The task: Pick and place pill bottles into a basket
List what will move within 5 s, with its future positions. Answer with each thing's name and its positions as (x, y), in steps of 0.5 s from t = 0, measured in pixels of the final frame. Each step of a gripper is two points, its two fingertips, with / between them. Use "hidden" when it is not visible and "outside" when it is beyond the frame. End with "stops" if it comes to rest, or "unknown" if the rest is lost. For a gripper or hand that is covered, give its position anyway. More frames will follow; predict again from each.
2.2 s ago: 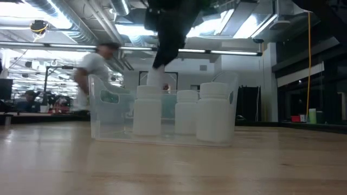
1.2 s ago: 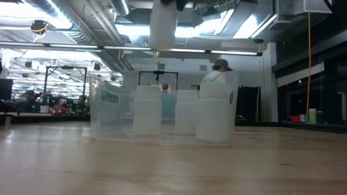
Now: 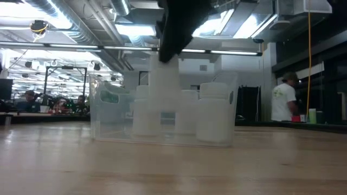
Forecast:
white pill bottle: (164, 83) (169, 111) (165, 111) stops
robot's right gripper: (162, 59)/(159, 67) (167, 91)/(164, 96) (163, 89)/(163, 98) (186, 17)/(184, 27) (219, 2)/(223, 0) (206, 0)/(213, 9) (201, 2)/(206, 14) (201, 3)/(206, 15) stops

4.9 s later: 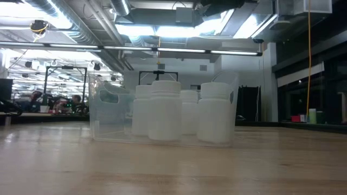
white pill bottle: hidden (3, 46) (72, 45) (127, 52) (143, 64) (142, 79) (134, 94) (134, 102) (136, 108) (134, 110) (132, 111)
white pill bottle: (214, 113) (214, 113) (214, 113) (214, 113) (214, 113) (214, 113) (214, 113) (211, 112) (208, 112) (206, 112) (204, 113)
robot's left gripper: outside outside (80, 66)/(64, 64) (146, 39)/(137, 32) (148, 69)/(137, 64) (148, 84)/(137, 80) (137, 101)/(124, 97) (143, 101)/(132, 98) (141, 113)/(129, 110) (142, 114)/(128, 108) (149, 82)/(137, 72)
robot's right gripper: (201, 5)/(205, 15) (201, 5)/(205, 16) (204, 10)/(206, 17) (213, 25)/(216, 29) (212, 26)/(216, 31) (213, 27)/(218, 32) (214, 27)/(218, 32) stops

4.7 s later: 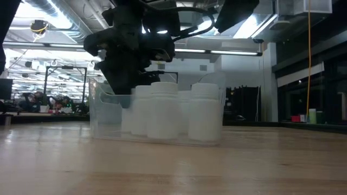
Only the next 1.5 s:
robot's left gripper: (141, 113)/(127, 107) (152, 40)/(141, 23) outside outside
robot's right gripper: (215, 28)/(219, 33) (219, 26)/(220, 29) outside (281, 11)/(275, 27)

